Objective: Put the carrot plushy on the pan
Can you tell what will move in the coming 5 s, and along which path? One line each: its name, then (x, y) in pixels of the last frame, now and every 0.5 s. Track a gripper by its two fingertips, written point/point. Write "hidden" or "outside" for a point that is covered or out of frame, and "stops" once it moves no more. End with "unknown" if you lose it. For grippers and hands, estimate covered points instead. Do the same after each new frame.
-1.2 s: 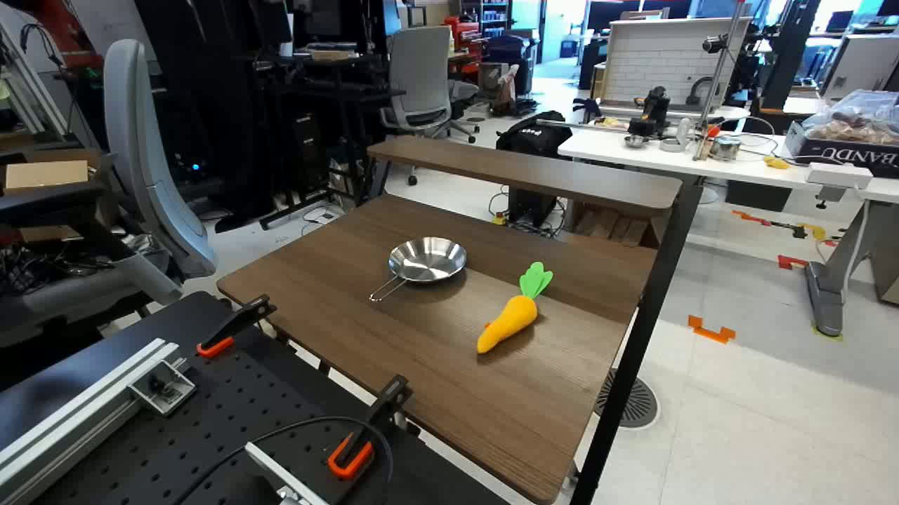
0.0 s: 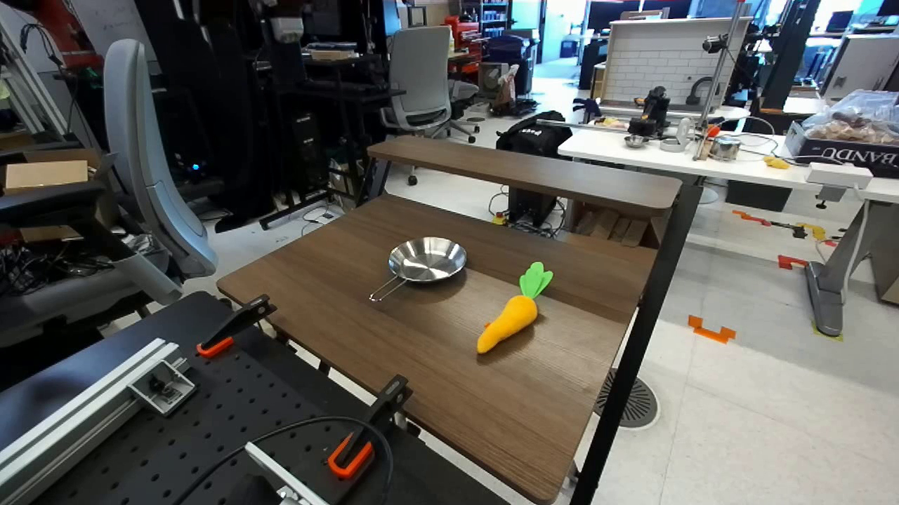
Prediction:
orange carrot plushy: (514, 310) (514, 310) (514, 310) (514, 310) (514, 310) (514, 311) (514, 311) (513, 300) (487, 258) (446, 226) (424, 220)
gripper: (292, 77)/(239, 75) (377, 174)/(321, 155) (449, 265)/(393, 233) (504, 309)/(449, 277) (534, 322)/(482, 294) (535, 323)/(486, 300) (528, 331)/(501, 318) (520, 319)/(511, 315) (495, 277)/(488, 274) (453, 240)/(447, 238) (428, 232)/(422, 230)

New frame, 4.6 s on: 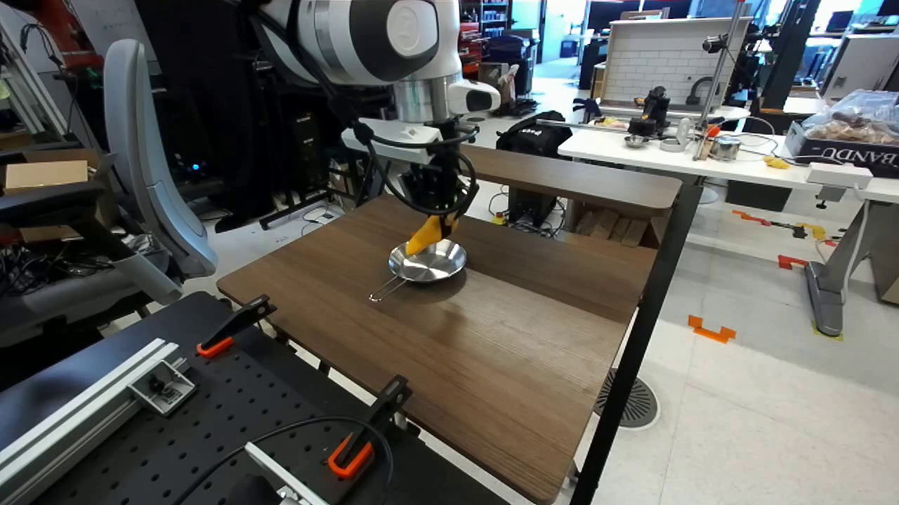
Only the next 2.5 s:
orange carrot plushy: (438, 220) (421, 220) (438, 251) stops
gripper: (446, 237)/(440, 235) (425, 233)/(420, 231) (437, 243)/(412, 234) (449, 240)/(409, 226) (440, 216)/(397, 203) (414, 204)/(369, 191)

